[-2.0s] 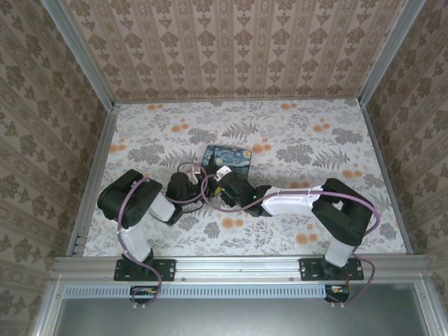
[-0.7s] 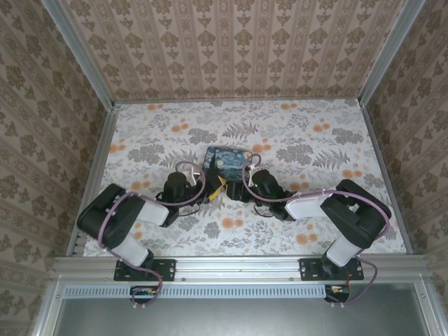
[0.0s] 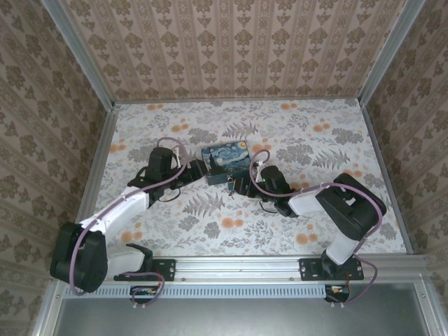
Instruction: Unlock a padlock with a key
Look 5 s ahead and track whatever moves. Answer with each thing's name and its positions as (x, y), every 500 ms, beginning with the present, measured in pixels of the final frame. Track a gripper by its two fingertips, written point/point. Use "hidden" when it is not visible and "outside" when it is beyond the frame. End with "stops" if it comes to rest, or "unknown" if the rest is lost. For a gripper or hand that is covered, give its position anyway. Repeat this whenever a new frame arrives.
blue Starry Night tin box: (227, 162) (226, 162) (225, 162) (228, 164) (232, 164) (237, 164) (238, 163) (240, 162) (241, 159) (242, 156) (242, 154)
small teal padlock: (230, 184) (230, 184) (230, 185) (233, 186) (237, 187) (242, 185) (244, 184) (246, 182) (249, 177) (251, 173) (255, 169)
small metal key: (232, 193) (231, 194) (227, 192) (230, 193) (233, 194) (239, 194) (240, 192) (242, 189) (244, 185) (247, 181) (251, 178)
robot's left gripper: (192, 173)/(206, 166) (188, 169)/(203, 161) (189, 168)/(203, 160) (194, 163)/(211, 159) (198, 166)/(217, 167) (203, 162)/(222, 166) (206, 160)/(225, 165) (209, 159)/(227, 164) (213, 156)/(230, 161) (215, 155)/(231, 160) (217, 155)/(232, 160)
robot's right gripper: (234, 182)/(242, 182) (227, 182)/(235, 183) (227, 184)/(230, 184) (233, 186)/(234, 186) (237, 187)/(237, 187) (243, 186)/(243, 186) (244, 184)/(244, 184) (245, 182)/(246, 182) (250, 173)/(250, 173) (253, 168)/(254, 168) (255, 168)/(256, 168)

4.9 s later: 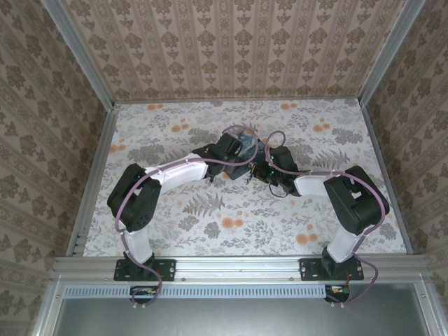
small teal padlock: (253, 169) (259, 170) (265, 170) (258, 181) (245, 201) (253, 201) (256, 202) (255, 202) (255, 202) hidden (263, 204)
small metal key: (249, 178) (255, 177) (262, 176) (254, 186) (241, 208) (250, 210) (254, 211) stops
robot's left gripper: (216, 155)/(232, 160) (220, 154)/(235, 158) (219, 153)/(235, 158) (208, 157)/(229, 164) (194, 150)/(219, 155) (183, 157)/(208, 159) (171, 153)/(197, 152) (145, 147)/(173, 144) (134, 150)/(161, 145) (140, 153)/(166, 148) (142, 152)/(168, 147)
robot's right gripper: (255, 168)/(255, 169) (258, 162)/(258, 162) (270, 163)/(270, 163) (256, 178)/(257, 178) (245, 200)/(245, 200) (254, 201)/(257, 203) (277, 182)/(294, 194) (315, 153)/(338, 165) (294, 152)/(315, 162) (241, 192)/(260, 195) (226, 193)/(246, 195)

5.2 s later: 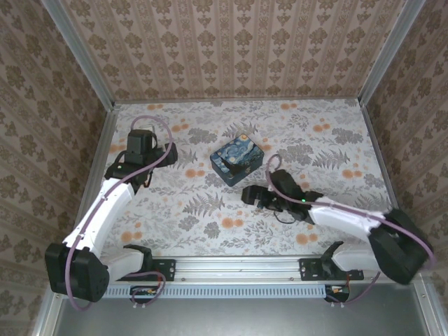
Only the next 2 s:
robot's left gripper: (143, 152)/(169, 146) (139, 155)/(165, 151) (126, 155)/(152, 150) (137, 163)/(160, 162) (135, 160)/(159, 158)
robot's right gripper: (243, 194)/(262, 198) (285, 168)/(306, 176) (307, 158)/(333, 163) (301, 160)/(325, 160) (304, 153)/(328, 154)

